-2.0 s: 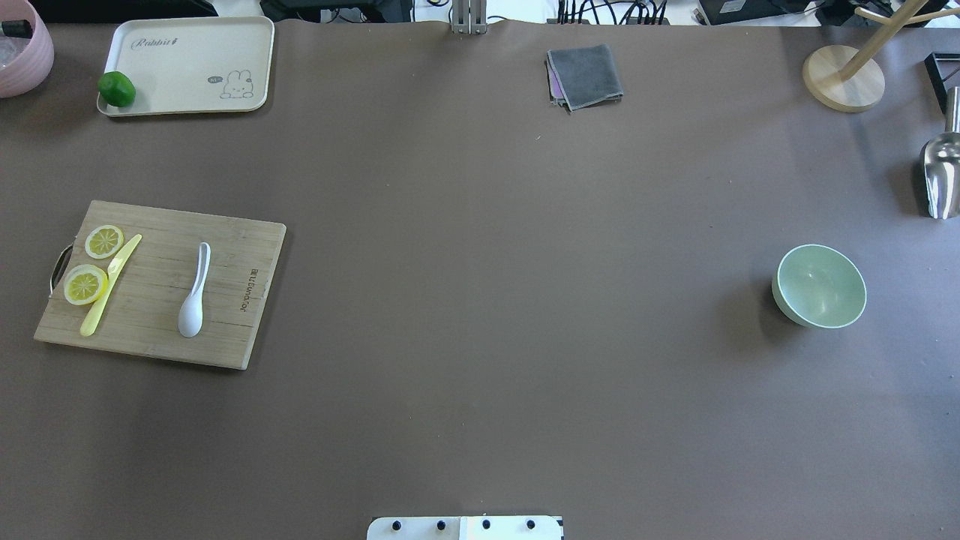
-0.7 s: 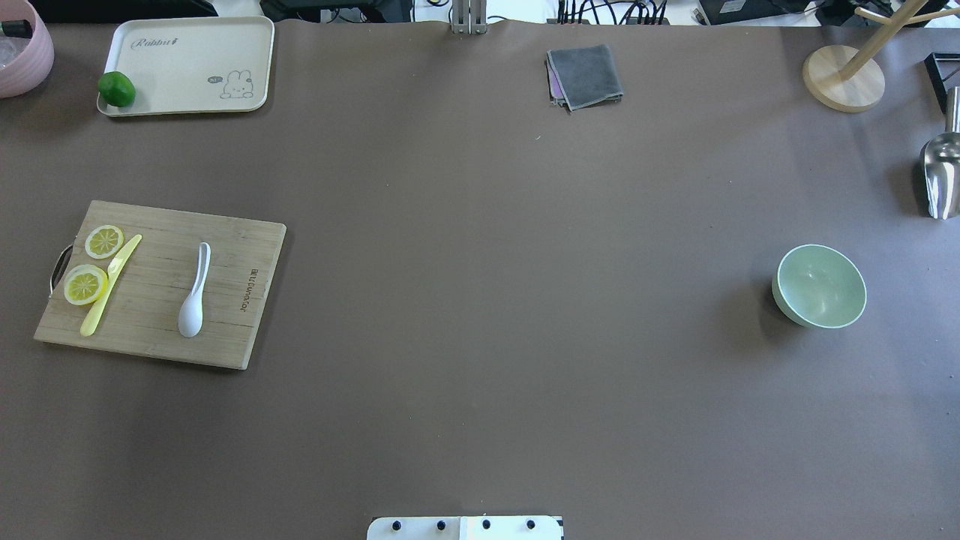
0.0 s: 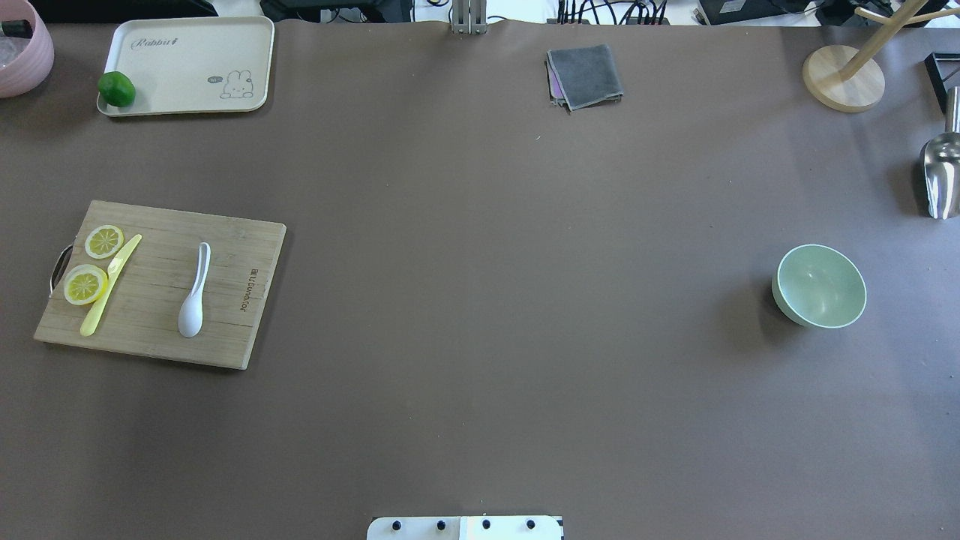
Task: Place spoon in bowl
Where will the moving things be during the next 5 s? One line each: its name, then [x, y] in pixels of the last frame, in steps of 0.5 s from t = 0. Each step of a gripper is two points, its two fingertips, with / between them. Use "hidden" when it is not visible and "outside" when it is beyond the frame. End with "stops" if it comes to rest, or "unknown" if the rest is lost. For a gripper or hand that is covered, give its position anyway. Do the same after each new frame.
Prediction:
light green bowl: [819, 287] [819, 287] [819, 287] [819, 287] [819, 287] [819, 287] [819, 287] [819, 287] [804, 281] [737, 229] [583, 223]
robot's left gripper: outside outside outside outside outside outside/[35, 158] outside/[50, 162] [5, 144]/[55, 162] stops
robot's right gripper: outside outside outside outside [957, 200]/outside [882, 218]/[930, 210] [829, 251]/[876, 244] [823, 270]/[869, 264] [826, 272]/[837, 271] [768, 239]/[771, 240] [620, 232]/[622, 233]

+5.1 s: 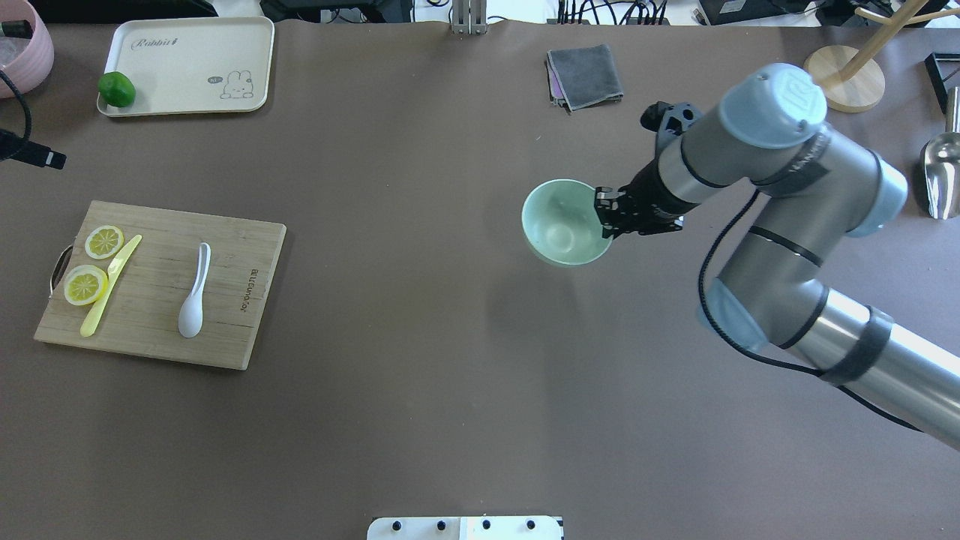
light green bowl: [567, 222] [478, 213] [461, 225] [458, 237] stops
white soup spoon: [195, 295] [195, 295] [195, 295] [195, 295] [195, 295] [195, 295] [195, 295] [197, 296] [202, 296] [213, 281] [302, 253]
robot's left gripper: [11, 143]/[60, 161] [51, 157]/[100, 171] [159, 203]/[207, 209] [176, 237]/[229, 241] [173, 266]/[228, 273] [169, 289]/[223, 297] [161, 297]/[214, 306] [176, 301]/[208, 306] [193, 304]/[211, 308] [191, 293]/[210, 295] [298, 253]/[317, 254]
robot's right gripper: [605, 232]/[608, 233] [517, 224]/[519, 225] [497, 235]/[500, 236] [478, 231]/[510, 241] [512, 209]/[568, 222] [576, 185]/[633, 195] [646, 181]/[702, 188] [741, 176]/[797, 183] [816, 153]/[872, 162] [841, 151]/[897, 161] [929, 190]/outside

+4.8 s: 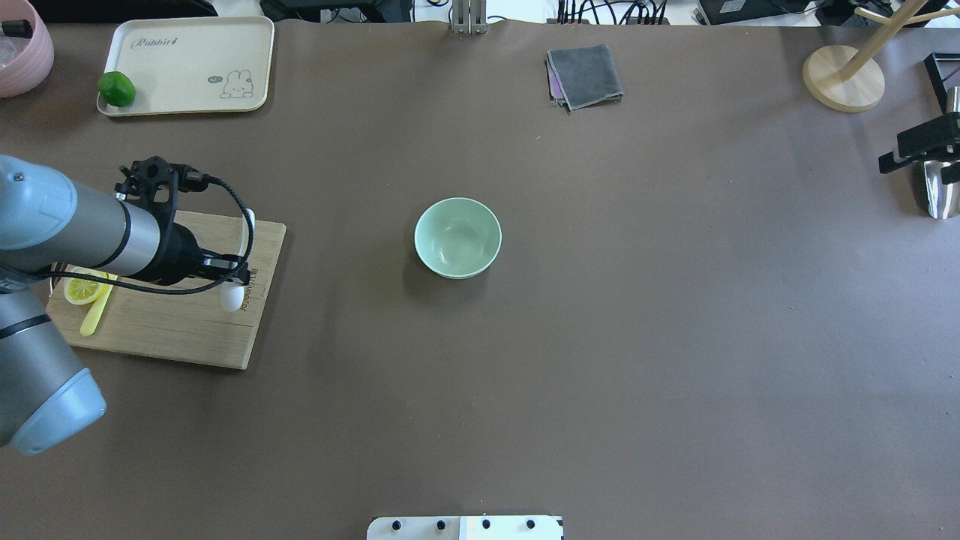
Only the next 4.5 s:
white soup spoon: [238, 266] [377, 239] [419, 233] [448, 231] [466, 229] stops
robot's left gripper: [233, 273]/[252, 275] [376, 246]/[395, 245] [424, 243]/[444, 242] [444, 228]/[473, 227] [406, 217]/[462, 215] [296, 199]/[352, 208] [52, 137]/[108, 175] outside outside outside
robot's right gripper: [885, 168]/[943, 178] outside outside outside outside outside outside outside outside outside

